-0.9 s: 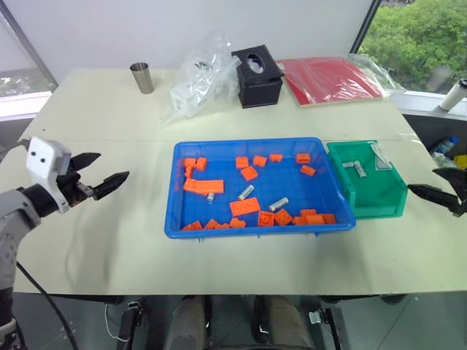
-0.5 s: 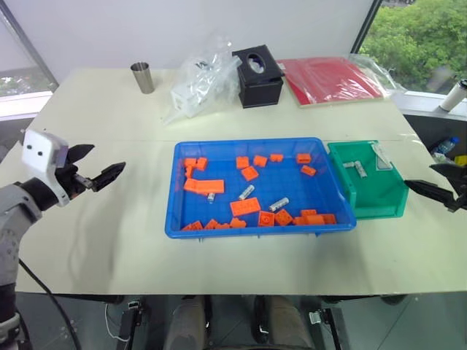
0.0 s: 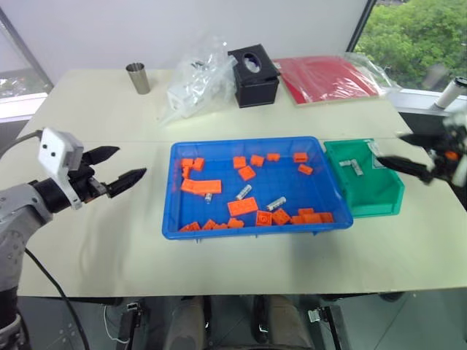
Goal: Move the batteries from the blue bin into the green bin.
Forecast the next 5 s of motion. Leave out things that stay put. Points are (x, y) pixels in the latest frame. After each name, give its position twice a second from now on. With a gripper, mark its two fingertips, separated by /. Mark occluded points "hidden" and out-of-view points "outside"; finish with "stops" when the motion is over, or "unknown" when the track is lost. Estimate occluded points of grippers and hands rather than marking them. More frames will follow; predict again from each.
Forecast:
white battery: (208, 197) (208, 197) (207, 196) (206, 193) (206, 192) (207, 190) (207, 192) (207, 194) (268, 165) (352, 149) (364, 183)
long orange brick: (207, 187) (207, 187) (205, 183) (203, 178) (205, 173) (208, 169) (207, 168) (205, 168) (210, 168) stops
left gripper: (120, 148)/(147, 168) (153, 166)/(170, 198) (150, 166)/(169, 198) (147, 164)/(166, 196) (152, 160)/(170, 191) (155, 155)/(174, 187) (157, 159)/(175, 191) (160, 162)/(176, 196) (173, 165)/(187, 200) (190, 166)/(198, 203) (197, 163)/(204, 200)
right gripper: (398, 136)/(376, 158) (233, 144)/(227, 176) (223, 161)/(218, 183) (215, 174)/(211, 187) (221, 159)/(211, 177) (228, 144)/(215, 168) (218, 163)/(206, 189) (208, 183)/(197, 211) (270, 155)/(255, 177) (354, 141)/(336, 157) (308, 138)/(287, 158)

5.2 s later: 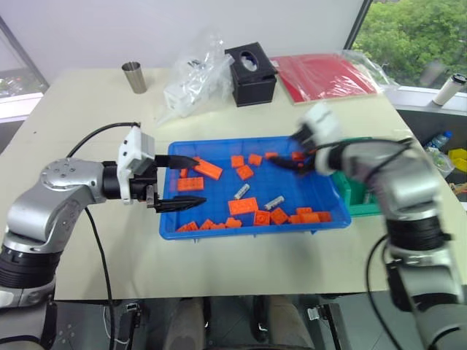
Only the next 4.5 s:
white battery: (242, 192) (242, 190) (249, 180) (260, 169) (337, 181) (363, 190) hidden hidden (366, 191) (366, 191)
white battery: (274, 203) (274, 203) (275, 203) (276, 203) (276, 203) (276, 203) (275, 202) (282, 180) (334, 156) (356, 177)
long orange brick: (243, 206) (243, 206) (246, 209) (250, 210) stops
left gripper: (200, 163)/(207, 199) (198, 162)/(206, 198) (199, 162)/(206, 198) (200, 162)/(207, 199) (206, 161)/(213, 197) (208, 160)/(215, 196) (202, 161)/(211, 197) (202, 158)/(211, 194) (206, 152)/(215, 188) (184, 148)/(195, 180)
right gripper: (290, 137)/(267, 158) (245, 175)/(235, 194) (255, 170)/(246, 186) (268, 163)/(261, 174) (355, 153)/(338, 172) (325, 140)/(315, 157) (276, 187)/(277, 205) (281, 176)/(279, 185) (345, 145)/(333, 154) (405, 160)/(384, 178)

